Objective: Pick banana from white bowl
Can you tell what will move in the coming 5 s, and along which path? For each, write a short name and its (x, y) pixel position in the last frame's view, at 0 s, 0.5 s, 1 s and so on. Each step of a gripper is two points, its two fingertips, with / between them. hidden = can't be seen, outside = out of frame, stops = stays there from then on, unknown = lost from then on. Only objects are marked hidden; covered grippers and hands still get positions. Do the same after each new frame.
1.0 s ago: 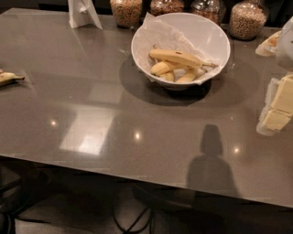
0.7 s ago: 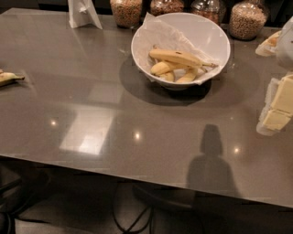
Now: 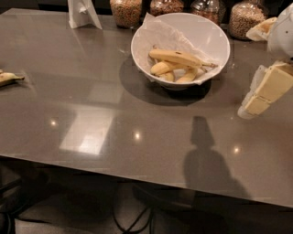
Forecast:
yellow banana: (179, 58) (179, 58) (179, 58) (179, 58) (179, 58) (179, 58) (179, 58) (181, 57) (185, 55) (194, 48) (206, 47)
robot gripper: (243, 115)/(248, 35) (216, 98)/(229, 21) (193, 85)/(209, 12) (177, 74)/(194, 7) (173, 69)/(185, 21) (170, 67)/(178, 38) (171, 68)/(176, 48) (175, 65)/(180, 50) (185, 64)/(188, 48) (199, 60)/(202, 43) (212, 60)/(216, 40)

